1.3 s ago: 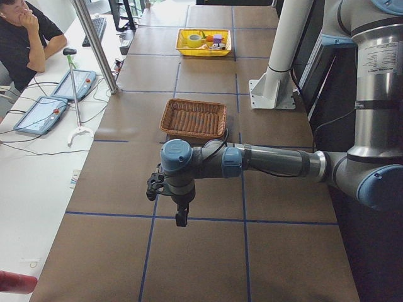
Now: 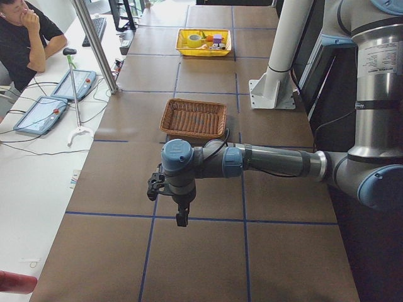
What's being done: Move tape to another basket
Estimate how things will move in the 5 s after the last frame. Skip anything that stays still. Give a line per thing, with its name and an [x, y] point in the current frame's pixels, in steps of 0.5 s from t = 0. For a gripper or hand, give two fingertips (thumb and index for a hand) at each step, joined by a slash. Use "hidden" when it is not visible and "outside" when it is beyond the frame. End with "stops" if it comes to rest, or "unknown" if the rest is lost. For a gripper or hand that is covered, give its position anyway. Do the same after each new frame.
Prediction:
yellow tape roll: [195, 41] [195, 41] [195, 41] [195, 41] [195, 41] [195, 41] [195, 41] [193, 39] [192, 37] [191, 33] [193, 26]
robot's left gripper: [185, 223]/[189, 200] [187, 225]/[191, 202] [187, 225]/[191, 202] [187, 224]/[191, 201] [187, 223]/[191, 200] [187, 218]/[191, 195] [186, 215]/[190, 192] [186, 214]/[190, 191] [187, 213]/[190, 190] [185, 206]/[189, 183] [175, 177]/[179, 155]
robot's right gripper: [207, 7]/[206, 2] [207, 7]/[206, 3] [206, 9]/[204, 4] [201, 16]/[199, 11] [195, 28]/[194, 23] [193, 37]/[192, 32] [194, 39]/[193, 35] [195, 41]/[194, 37] [195, 41]/[195, 40] [191, 33]/[190, 32] [192, 26]/[193, 26]

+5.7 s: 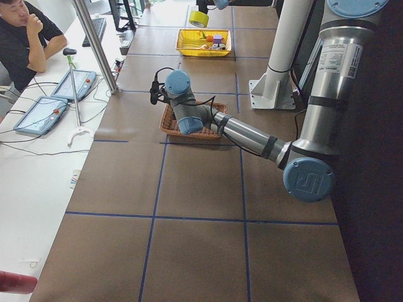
yellow tape roll: [198, 19] [210, 22] [222, 21] [222, 19] [223, 18] [223, 17] [224, 17] [225, 17] [222, 21] [217, 26] [208, 41]
seated person's hand: [28, 19]/[31, 14] [26, 19]/[29, 14] [26, 18]/[29, 14] [26, 17]/[29, 11] [26, 15]/[29, 9] stops
robot's left gripper: [177, 115]/[179, 96] [187, 79]/[187, 59] [205, 44]/[204, 25] [218, 28]/[215, 9] [223, 21]/[220, 2] [224, 20]/[221, 1] [224, 19]/[222, 2] [223, 12]/[223, 9] [223, 9]/[223, 9] [220, 14]/[220, 14] [208, 34]/[208, 34]
robot's right gripper: [201, 25]/[202, 26] [212, 30]/[213, 32] [224, 30]/[225, 33] [225, 28]/[226, 31] [225, 28]/[226, 31] [226, 29]/[227, 32] [227, 30]/[228, 33] [227, 29]/[229, 34] [226, 22]/[230, 36] [225, 18]/[228, 33] [210, 21]/[214, 35]

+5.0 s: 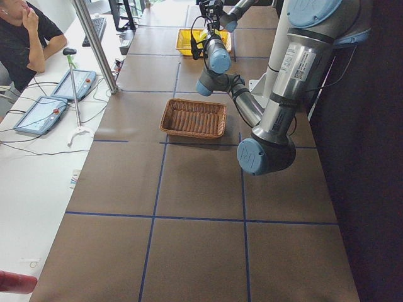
yellow tape roll: [209, 38] [191, 71] [194, 91] [196, 105] [197, 113] [198, 116] [198, 119] [198, 120] [198, 120] hidden hidden
robot's left gripper: [209, 32]/[209, 32] [189, 62]/[189, 62] [188, 86]/[187, 86] [194, 100]/[194, 99] [195, 107]/[195, 107] [195, 111]/[195, 111] [197, 115]/[197, 114] [195, 114]/[194, 108] [181, 102]/[182, 89] [165, 125]/[172, 112] [153, 174]/[164, 157]
robot's right gripper: [212, 20]/[215, 34] [197, 30]/[200, 40] [191, 35]/[195, 42] [189, 36]/[193, 43] [188, 37]/[193, 44] [188, 37]/[192, 44] [188, 39]/[192, 46] [188, 39]/[192, 46] [180, 33]/[185, 37] [180, 21]/[183, 21] [197, 9]/[197, 5]

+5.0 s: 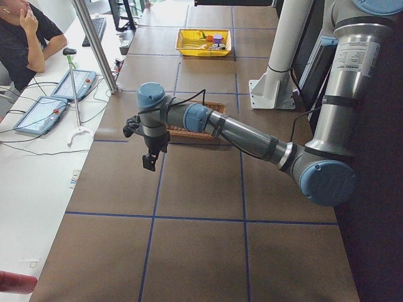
seated person's hand: [21, 13]/[28, 9] [27, 14]/[34, 10] [33, 15]/[40, 10] [34, 16]/[40, 12] [33, 17]/[37, 13] [33, 18]/[37, 13] [33, 18]/[37, 13] [35, 24]/[39, 20] [39, 34]/[44, 33] [42, 45]/[49, 47] [46, 50]/[53, 53]
robot's left gripper: [154, 170]/[165, 153] [154, 206]/[166, 185] [163, 210]/[171, 188] [168, 216]/[175, 193] [171, 217]/[176, 194] [170, 217]/[175, 193] [172, 219]/[177, 195] [170, 221]/[176, 198] stops
robot's right gripper: [196, 10]/[196, 5] [210, 5]/outside [212, 6]/[211, 1] [212, 7]/[211, 2] [212, 10]/[211, 6] [211, 10]/[210, 6] [210, 8]/[209, 3] [210, 8]/[209, 3] [210, 8]/[209, 3] [209, 8]/[208, 3] [206, 8]/[205, 3]

